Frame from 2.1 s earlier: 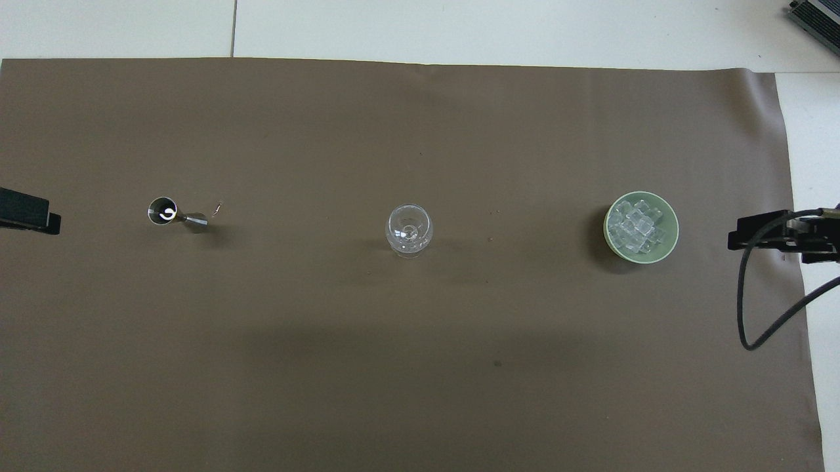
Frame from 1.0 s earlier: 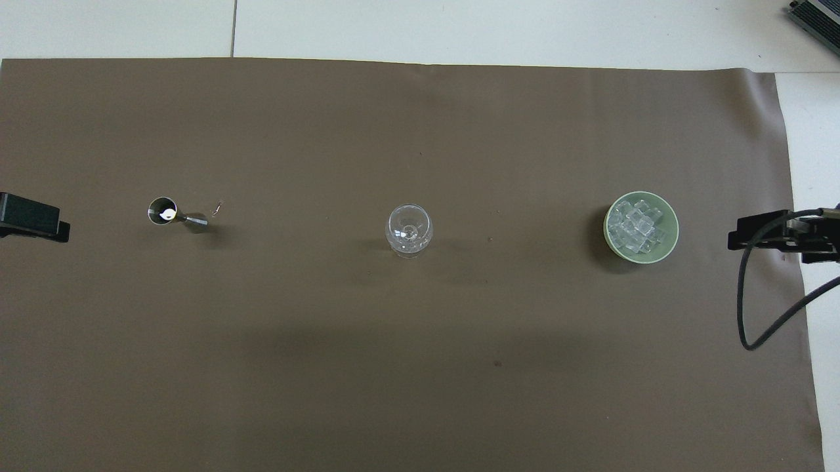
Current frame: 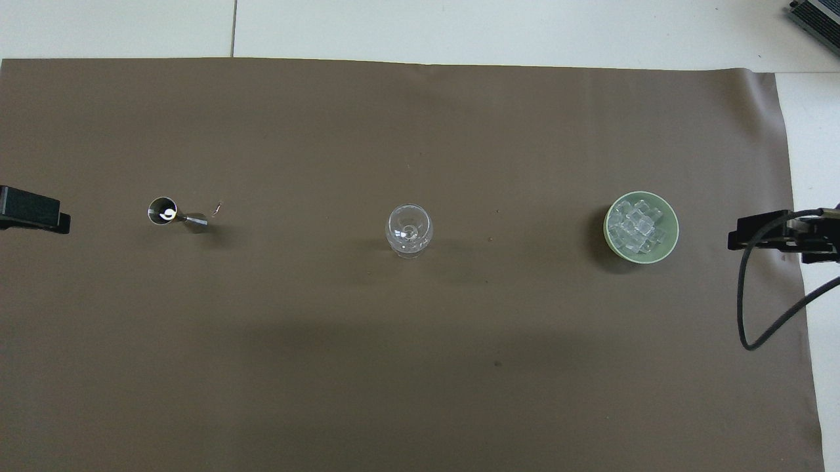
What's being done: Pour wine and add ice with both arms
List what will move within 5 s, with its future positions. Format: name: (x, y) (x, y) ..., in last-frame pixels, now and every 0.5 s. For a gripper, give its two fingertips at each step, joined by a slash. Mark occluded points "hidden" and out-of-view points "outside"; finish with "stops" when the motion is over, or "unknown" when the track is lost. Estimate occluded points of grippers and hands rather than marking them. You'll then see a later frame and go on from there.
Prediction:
robot's left gripper: (59, 224)/outside (74, 230)/outside (77, 227)/(1, 230) (78, 219)/(2, 222) (79, 216)/(4, 219) (98, 185)/(26, 189) (118, 165)/(51, 168) (151, 171)/(95, 181) (157, 162)/(110, 189) (145, 162)/(111, 202) (133, 161)/(110, 210)
robot's right gripper: (803, 253)/(734, 241) (803, 253)/(734, 241) (803, 253)/(734, 241) (803, 253)/(734, 241) (803, 253)/(734, 241) (803, 253)/(734, 241) (803, 253)/(734, 241) (799, 245)/(729, 234) (790, 240)/(721, 238) stops

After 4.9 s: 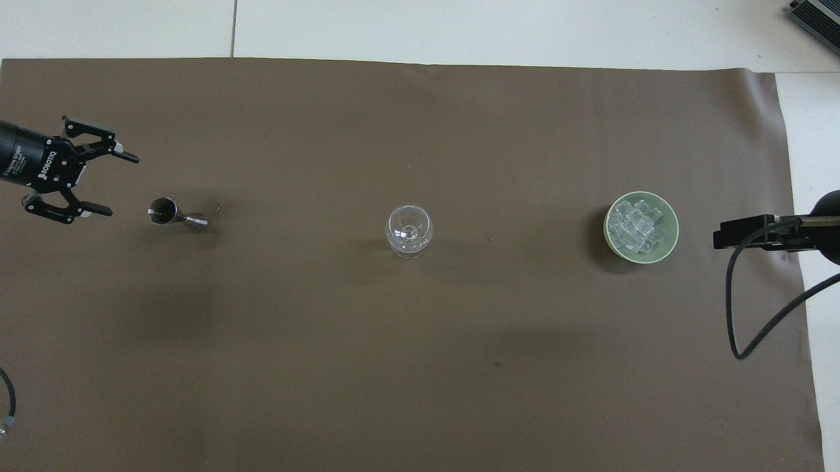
robot's left gripper: (134, 160)/(109, 208) (119, 161)/(104, 212) (117, 172)/(109, 223) (122, 184)/(121, 234) (133, 194)/(138, 242) (139, 201)/(147, 248) (147, 207)/(159, 253) (151, 212)/(165, 256) (154, 208)/(171, 252) (160, 206)/(177, 248) (159, 201)/(178, 242)

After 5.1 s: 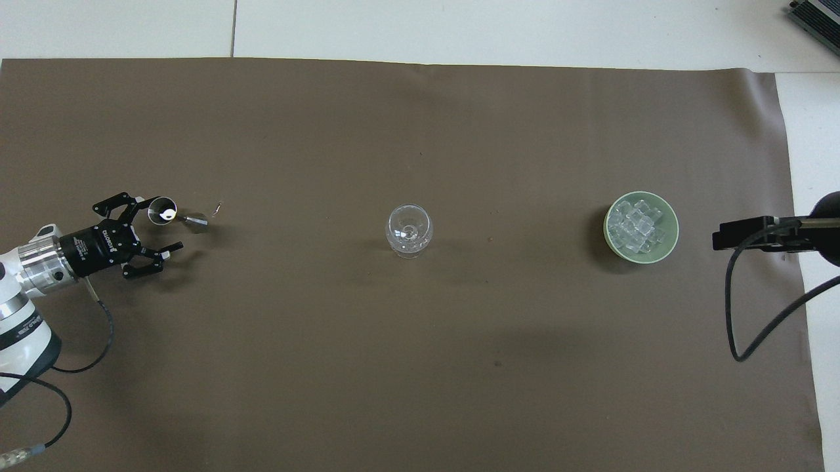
robot's left gripper: (159, 200)/(179, 241) (163, 194)/(183, 235) (168, 191)/(189, 232) (170, 191)/(191, 231) (170, 194)/(193, 232) (168, 195)/(192, 233) (165, 191)/(190, 228) (163, 189)/(190, 225) (164, 189)/(191, 223) (169, 190)/(189, 215) (172, 192)/(189, 213)

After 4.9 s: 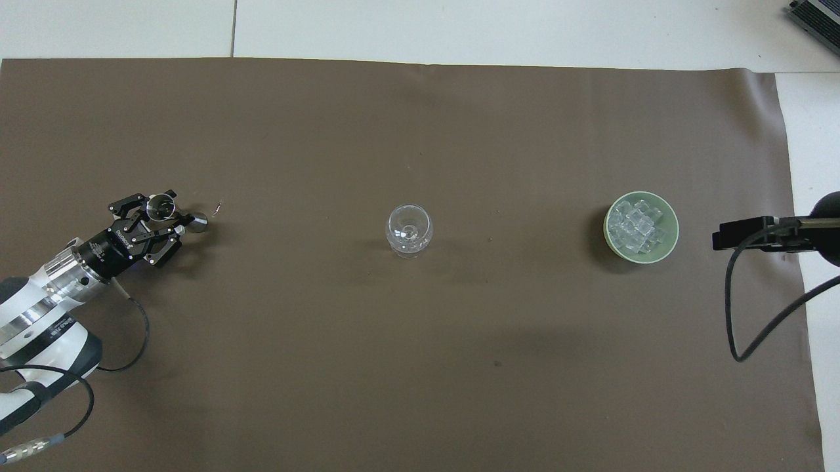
steel jigger: (176, 214) (172, 207) (170, 205) (159, 195) (178, 190) (204, 182) (232, 172) (272, 174) (325, 187) (363, 209) (373, 217)
robot's left gripper: (171, 192)/(189, 214) (176, 195)/(186, 207) (176, 196)/(183, 205) (164, 185)/(171, 194) (185, 177)/(192, 187) (216, 174)/(221, 185) (238, 158)/(244, 170) (279, 165)/(284, 178) (329, 182)/(333, 196) (367, 198)/(370, 212) (368, 205)/(369, 219)

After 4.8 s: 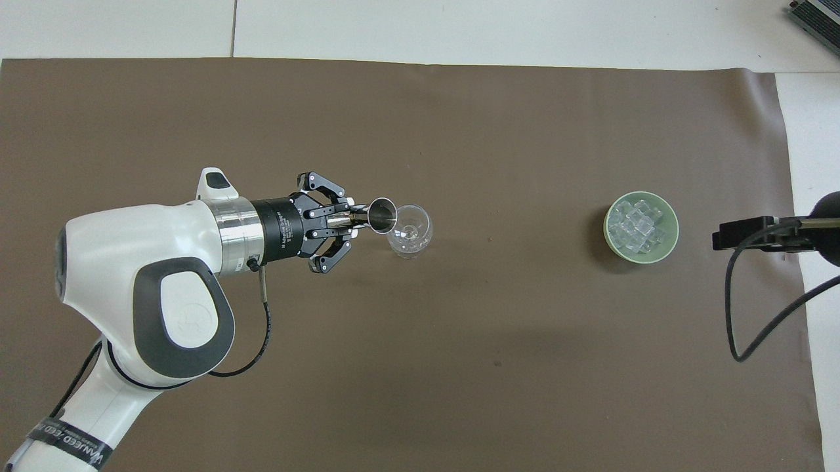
steel jigger: (367, 216) (381, 219) (381, 212) (380, 211) (382, 211) (385, 212) (390, 212) (392, 208) (381, 195) (369, 189) (336, 181)
robot's left gripper: (364, 204)/(366, 218) (368, 203)/(368, 217) (367, 198)/(366, 211) (365, 195)/(363, 209) (362, 189)/(360, 203) (369, 194)/(365, 206) (374, 193)/(368, 205) (373, 187)/(367, 200) (366, 176)/(362, 189) (357, 173)/(354, 186) (325, 165)/(324, 178)

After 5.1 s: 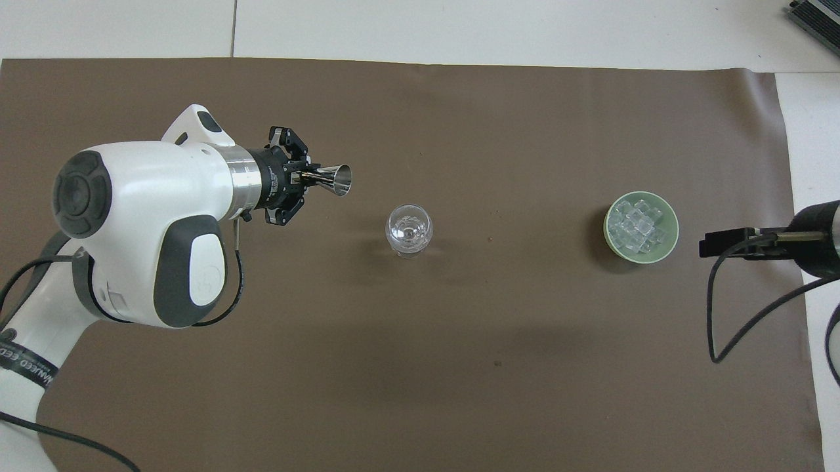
steel jigger: (325, 178) (279, 172) (243, 164) (215, 169) (196, 183) (186, 195) (188, 204) (184, 213) (182, 217) (185, 219) (171, 224)
clear ice cube: (633, 243) (633, 243) (633, 243) (633, 243) (633, 243) (633, 243) (633, 243) (633, 243) (632, 242) (639, 232) (621, 218)
robot's left gripper: (314, 164)/(314, 177) (275, 162)/(276, 175) (243, 158)/(248, 170) (217, 166)/(224, 177) (203, 177)/(209, 187) (194, 188)/(200, 198) (196, 195)/(202, 205) (190, 207)/(196, 216) (189, 209)/(194, 218) (192, 210)/(198, 220) (185, 204)/(201, 230)
robot's right gripper: (771, 252)/(705, 249) (742, 233)/(682, 241) (717, 222)/(664, 242) (689, 211)/(644, 237) (670, 215)/(629, 241) (657, 222)/(630, 238) (652, 220)/(630, 234) (650, 221)/(630, 234) (644, 225)/(635, 231) (659, 219)/(649, 224) (639, 212)/(627, 215)

